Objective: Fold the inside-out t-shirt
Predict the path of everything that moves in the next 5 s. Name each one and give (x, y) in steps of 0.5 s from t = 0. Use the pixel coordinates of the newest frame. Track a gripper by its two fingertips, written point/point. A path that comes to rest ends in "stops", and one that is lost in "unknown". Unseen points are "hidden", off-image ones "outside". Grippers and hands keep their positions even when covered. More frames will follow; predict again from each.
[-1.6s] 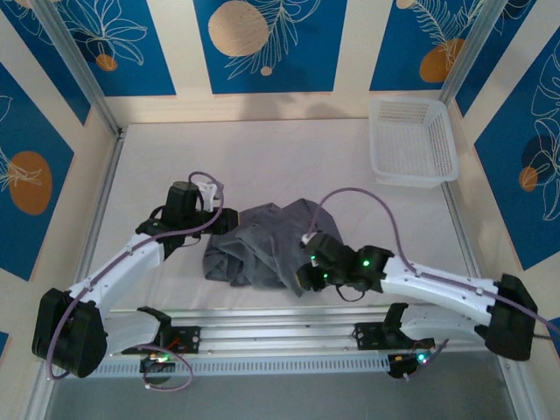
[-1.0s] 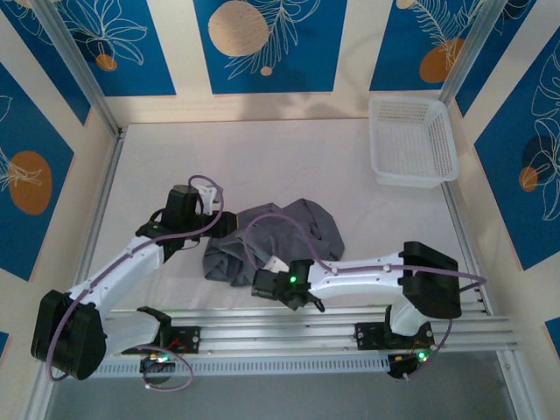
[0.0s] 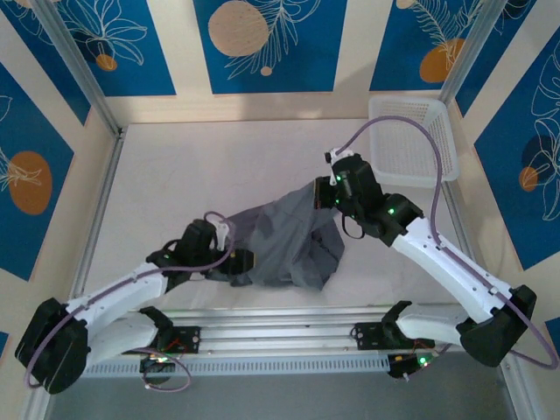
gray t-shirt: (282, 240) (273, 205) (264, 171) (265, 163) (278, 183) (280, 186) (302, 190) (303, 232) (300, 251) (299, 255) (305, 252)
robot's left gripper: (234, 257)/(252, 258) (252, 259)/(252, 259) (206, 112)/(206, 112) (245, 99)/(261, 103) (249, 209)/(263, 212) (251, 236)/(269, 238) (217, 214)/(218, 214) (200, 163)/(201, 163) (198, 216)/(207, 214) (224, 204)/(242, 211) (190, 208)/(200, 210)
robot's right gripper: (319, 182)/(320, 182) (313, 184)/(313, 184) (350, 152)/(351, 152) (346, 175)/(347, 176) (346, 191)/(347, 191) (343, 198)/(343, 199) (387, 183)/(387, 183) (422, 159)/(422, 159) (378, 203)/(378, 203) (361, 204)/(361, 204) (418, 197)/(418, 198)

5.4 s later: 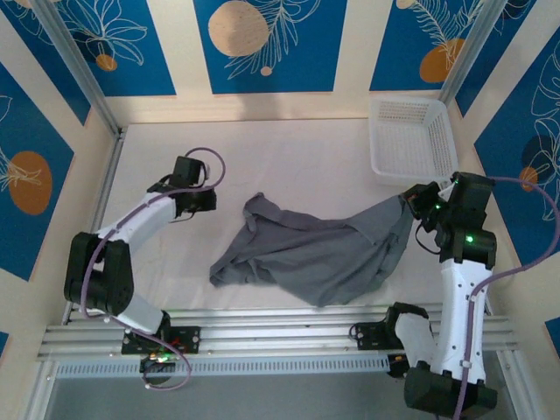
gray t-shirt: (317, 251) (314, 252) (312, 247) (311, 238) (311, 229) (305, 235) (304, 235) (304, 235) (304, 235) (306, 223) (314, 166)
robot's left gripper: (209, 201)/(212, 200) (243, 201)/(256, 203) (231, 201)/(232, 201) (214, 149)/(214, 149) (205, 203)/(205, 203) (211, 230)/(215, 228) (210, 226)/(216, 223) (211, 230)/(216, 228) (212, 232)/(218, 227) (215, 231)/(215, 231) (142, 88)/(142, 87)
robot's right gripper: (409, 191)/(409, 191) (385, 192)/(385, 192) (388, 192)/(388, 192) (440, 136)/(440, 137) (410, 171)/(410, 171) (383, 201)/(383, 201) (381, 201)/(381, 201) (381, 199)/(381, 199) (381, 199)/(381, 199) (381, 195)/(381, 195) (457, 71)/(457, 71)

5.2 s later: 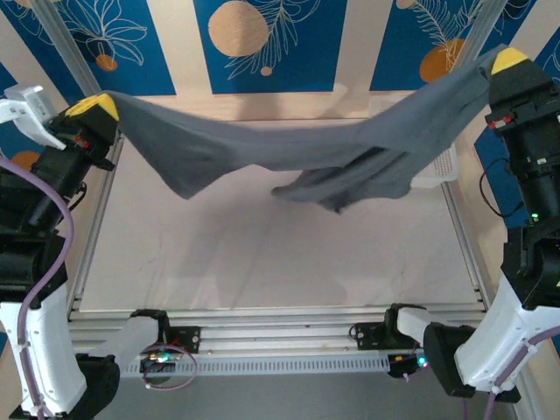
gray t-shirt: (317, 144) (285, 178) (282, 198) (302, 199) (287, 200) (291, 227) (294, 235) (294, 235) (287, 229) (263, 214) (263, 214)
robot's left gripper: (108, 94)/(109, 94) (56, 97)/(57, 97) (57, 107)/(57, 107) (50, 108)/(50, 108) (155, 90)/(158, 89) (146, 108)/(162, 102) (219, 189)/(220, 189) (215, 208)/(215, 208) (199, 180)/(199, 180) (173, 167)/(176, 164) (190, 195)/(202, 188)
robot's right gripper: (508, 50)/(508, 50) (523, 28)/(523, 28) (523, 49)/(524, 49) (548, 58)/(548, 58) (373, 34)/(374, 35) (357, 61)/(380, 72) (368, 159)/(378, 162) (340, 214)/(340, 214) (312, 219)/(313, 220) (291, 192)/(291, 192) (348, 244)/(356, 251)

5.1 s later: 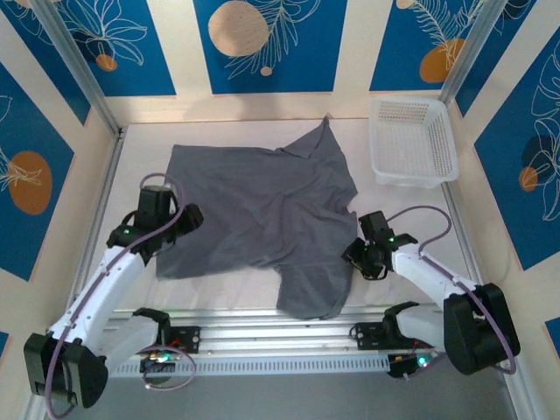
robot's left gripper: (184, 221)/(198, 214) (165, 263)/(183, 252) (156, 274)/(171, 262) (163, 264)/(164, 263) (158, 256)/(158, 255) (149, 258)/(156, 251) (155, 281)/(169, 267) (156, 281)/(172, 266) (159, 280)/(169, 271) (161, 272)/(168, 265) (162, 269)/(162, 268)
robot's right gripper: (347, 258)/(357, 265) (351, 237)/(351, 237) (350, 238)/(350, 238) (357, 236)/(357, 236) (361, 232)/(361, 232) (367, 231)/(375, 240) (348, 249)/(359, 260) (349, 253)/(356, 260) (350, 253)/(350, 253) (351, 253)/(351, 253) (358, 251)/(358, 251)

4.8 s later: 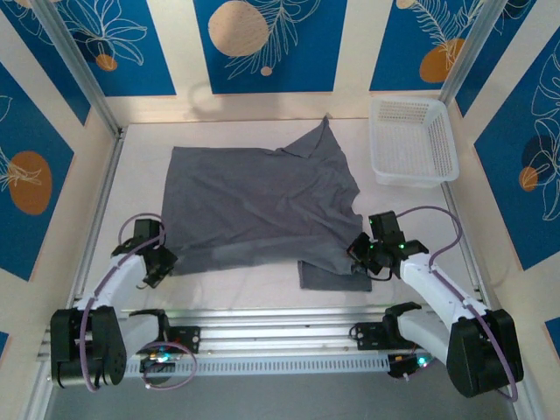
gray t-shirt: (266, 209) (268, 211) (268, 213) (268, 212) (269, 206) (269, 206) (269, 205) (269, 203) (268, 200) (267, 197) (265, 212)
robot's left gripper: (165, 270)/(165, 270) (151, 269)/(151, 268) (144, 266)/(144, 266) (148, 254)/(148, 254) (154, 230)/(154, 230) (160, 231)/(162, 229) (158, 213)/(168, 205) (176, 238)/(191, 232) (173, 240)/(192, 233) (184, 222)/(184, 222) (181, 233)/(181, 233)
robot's right gripper: (352, 253)/(352, 253) (366, 255)/(366, 256) (363, 265)/(363, 266) (364, 242)/(365, 242) (364, 218)/(364, 218) (357, 215)/(361, 219) (365, 228)/(377, 239) (353, 263)/(354, 263) (327, 168)/(327, 168) (337, 204)/(340, 207) (343, 233)/(346, 236)

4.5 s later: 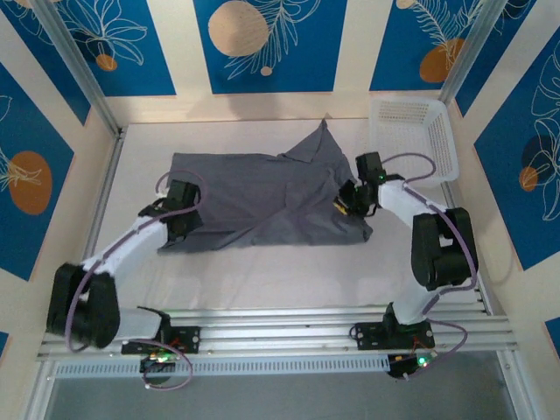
gray t-shirt: (267, 197) (265, 212) (264, 222) (264, 228) stops
robot's left gripper: (184, 222)/(184, 222) (181, 233)/(181, 232) (176, 275)/(176, 274) (172, 224)/(186, 214) (190, 214)/(213, 210) (191, 220)/(214, 215) (191, 221)/(214, 216) (191, 221)/(214, 216) (190, 228)/(213, 223) (190, 228)/(213, 223) (180, 218)/(202, 212)
robot's right gripper: (337, 203)/(340, 206) (343, 232)/(345, 235) (351, 264)/(357, 271) (317, 185)/(326, 190) (303, 185)/(311, 188) (299, 182)/(309, 187) (303, 185)/(306, 187) (286, 145)/(291, 148) (314, 138)/(327, 138) (326, 168)/(340, 167) (331, 170)/(332, 170)

